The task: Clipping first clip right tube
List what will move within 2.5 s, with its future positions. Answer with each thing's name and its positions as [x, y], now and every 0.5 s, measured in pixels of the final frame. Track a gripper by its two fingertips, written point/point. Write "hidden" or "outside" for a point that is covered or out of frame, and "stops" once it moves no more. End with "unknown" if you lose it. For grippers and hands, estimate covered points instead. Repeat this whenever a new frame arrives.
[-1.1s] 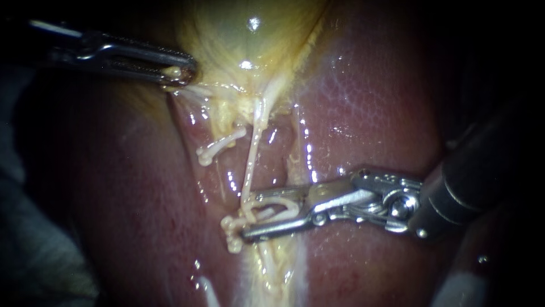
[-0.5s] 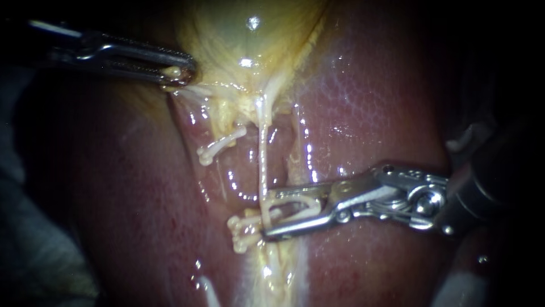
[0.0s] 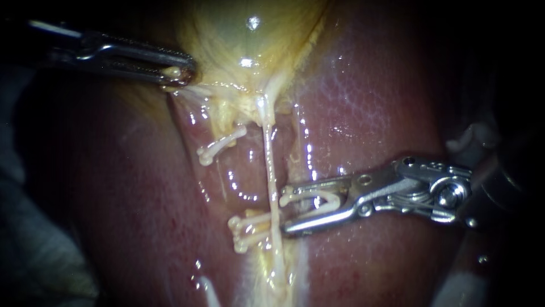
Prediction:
white surgical clip: [312, 202] [313, 197] [297, 201] [276, 206] [275, 221] [274, 237]
right gripper: [283, 190]/[284, 230] [284, 184]/[286, 219] [272, 188]/[269, 224] [250, 193]/[245, 229] [244, 211]/[244, 247] [238, 228]/[244, 265]

